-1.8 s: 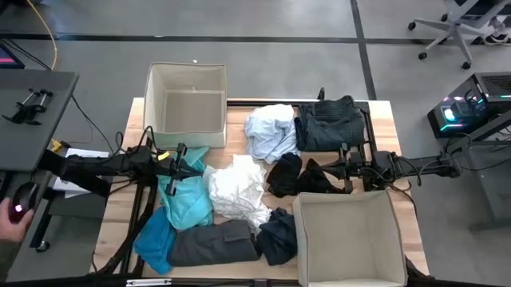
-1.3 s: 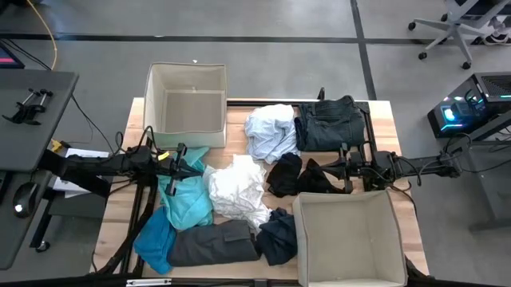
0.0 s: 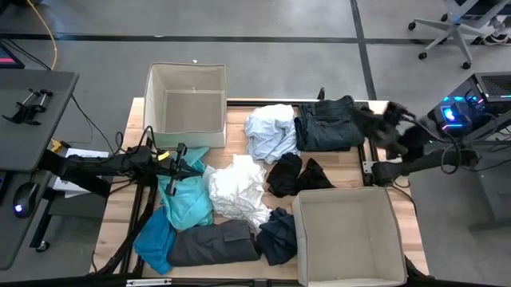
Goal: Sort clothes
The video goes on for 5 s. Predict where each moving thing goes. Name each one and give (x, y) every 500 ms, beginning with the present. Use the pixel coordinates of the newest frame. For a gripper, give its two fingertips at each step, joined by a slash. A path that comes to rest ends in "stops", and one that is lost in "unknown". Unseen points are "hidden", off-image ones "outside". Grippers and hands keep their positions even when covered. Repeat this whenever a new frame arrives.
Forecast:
black garment: (284, 175) (284, 175) (284, 175) (286, 174) (291, 172) (308, 171) (343, 228) (350, 242) stops
robot's left gripper: (200, 174)/(200, 174) (200, 174)/(200, 174) (200, 173)/(200, 173) (199, 171)/(199, 171) (197, 169)/(197, 169) (193, 166)/(193, 166) (192, 165)/(192, 165) (192, 164)/(192, 164) (192, 162)/(192, 162) stops
robot's right gripper: (343, 108)/(343, 108) (297, 142)/(299, 140) (282, 168)/(291, 158) (284, 174)/(287, 169) (293, 162)/(293, 162) (309, 154)/(309, 154) (349, 226)/(349, 226) (337, 231)/(337, 231) (337, 244)/(345, 239) (308, 205)/(315, 201) (270, 127)/(277, 121)

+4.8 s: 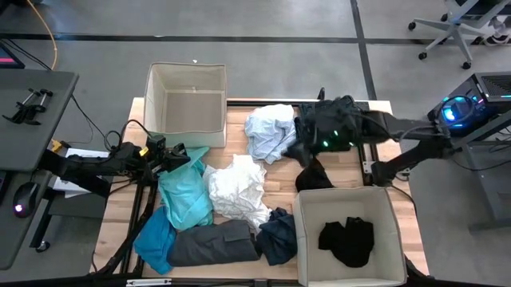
light blue shirt: (271, 132) (271, 132) (271, 134) (271, 136) (266, 126) (252, 99) (257, 103) (274, 125) (256, 122) (218, 77) (190, 59)
robot's left gripper: (190, 160)/(190, 160) (191, 157)/(191, 157) (191, 150)/(191, 150) (192, 146)/(192, 146) (194, 126)/(194, 126) (215, 79)/(217, 87) (249, 68)/(255, 93) (278, 105)/(275, 123) (255, 103)/(255, 103) (202, 51)/(202, 51) (179, 34)/(179, 34)
robot's right gripper: (280, 153)/(286, 147) (263, 125)/(270, 118) (265, 130)/(273, 121) (267, 139)/(268, 138) (266, 112)/(267, 112) (261, 72)/(262, 71) (261, 75)/(261, 74) (252, 86)/(252, 84) (258, 88)/(258, 81) (285, 86)/(288, 75) (288, 93)/(292, 82)

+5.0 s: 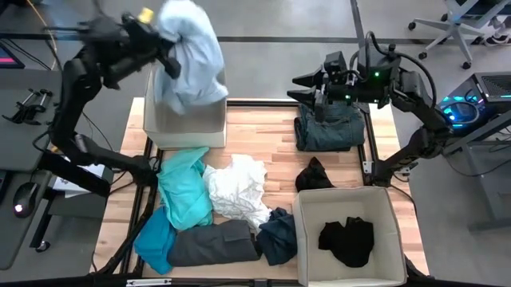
light blue shirt: (190, 59) (184, 110) (186, 111) (187, 112) stops
robot's left gripper: (179, 34)/(179, 34) (188, 102)/(188, 102) (186, 105)/(189, 107) (185, 102)/(193, 106) (204, 107)/(208, 108) (198, 106)/(201, 107) (196, 114)/(199, 116) (201, 121)/(204, 123) (205, 125)/(208, 128) (214, 124)/(216, 127) (221, 122)/(223, 124)
robot's right gripper: (288, 93)/(292, 82) (288, 93)/(292, 82) (287, 98)/(291, 87) (286, 102)/(290, 90) (273, 112)/(278, 101) (286, 119)/(294, 109) (313, 145)/(316, 132) (313, 149)/(318, 132) (318, 151)/(324, 137) (318, 143)/(319, 140) (314, 126)/(316, 124)

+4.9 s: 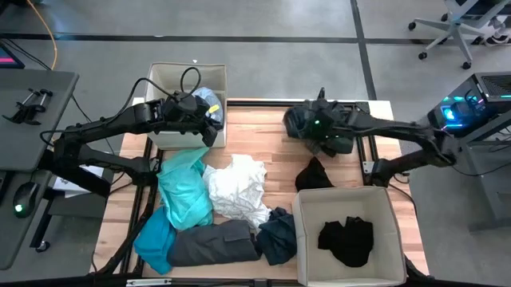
dark denim jeans: (320, 128) (326, 136) (339, 159) (370, 218) (343, 240) (330, 231) (331, 231) (332, 232) (335, 234) stops
large beige fabric bin: (349, 238) (349, 238) (349, 238) (349, 238) (347, 236) (339, 232) (343, 233) (343, 233) stops
robot's left gripper: (220, 123)/(222, 126) (225, 114)/(227, 116) (228, 110)/(230, 113) (231, 118)/(232, 121) (231, 118)/(232, 122) (232, 123)/(233, 127) (232, 124)/(233, 128) (233, 126)/(233, 130) (231, 121)/(233, 124) (235, 132)/(237, 135) (223, 170)/(225, 174)
robot's right gripper: (312, 134)/(314, 132) (332, 90)/(335, 87) (366, 145)/(364, 143) (355, 212)/(356, 210) (332, 236)/(333, 233) (321, 246)/(323, 239) (331, 241)/(339, 228) (323, 245)/(325, 241) (331, 246)/(334, 242) (317, 192)/(320, 183) (291, 131)/(299, 124)

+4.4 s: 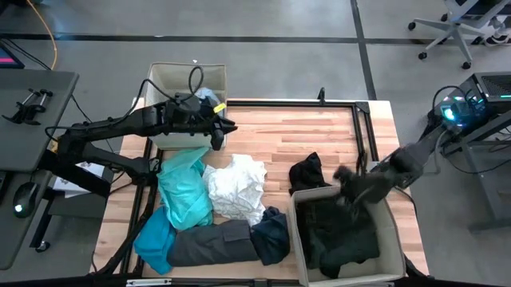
white shirt: (238, 191) (238, 191) (238, 191) (238, 191) (245, 190) (238, 175) (234, 156) (234, 133) (233, 110) (229, 116) (239, 137)
robot's left gripper: (235, 125)/(236, 128) (222, 167)/(223, 171) (234, 178)/(234, 191) (238, 178)/(241, 194) (244, 187)/(246, 195) (249, 167)/(249, 167) (226, 100)/(226, 100) outside (200, 12)/(200, 12) (230, 17)/(230, 17) (219, 62)/(219, 63)
robot's right gripper: (323, 211)/(328, 202) (298, 135)/(305, 127) (272, 149)/(279, 142) (279, 156)/(283, 146) (284, 159)/(288, 150) (283, 150)/(288, 141) (283, 140)/(287, 130) (282, 135)/(287, 125) (267, 106)/(271, 91) (244, 146)/(232, 129) (237, 143)/(236, 141)

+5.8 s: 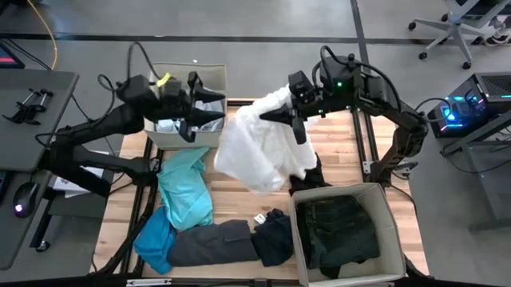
white shirt: (265, 141) (263, 132) (270, 151) (250, 129) (207, 85) (184, 94) (190, 113) (190, 110) stops
small black garment: (308, 175) (308, 175) (308, 175) (308, 175) (308, 175) (308, 175) (308, 175) (308, 175) (308, 175) (305, 176) (291, 178)
robot's left gripper: (225, 96)/(223, 108) (254, 91)/(256, 111) (274, 114)/(266, 126) (260, 116)/(260, 116) (200, 44)/(200, 44) (181, 60)/(181, 60) (196, 123)/(196, 123) (189, 103)/(193, 105) (189, 104)/(195, 107) (206, 122)/(210, 127) (214, 124)/(217, 131)
robot's right gripper: (262, 115)/(262, 115) (257, 110)/(257, 109) (254, 112)/(254, 111) (269, 120)/(269, 111) (310, 93)/(315, 83) (299, 98)/(304, 87) (291, 106)/(296, 96) (290, 118)/(295, 107) (295, 148)/(303, 141) (298, 171)/(309, 168) (280, 154)/(280, 154)

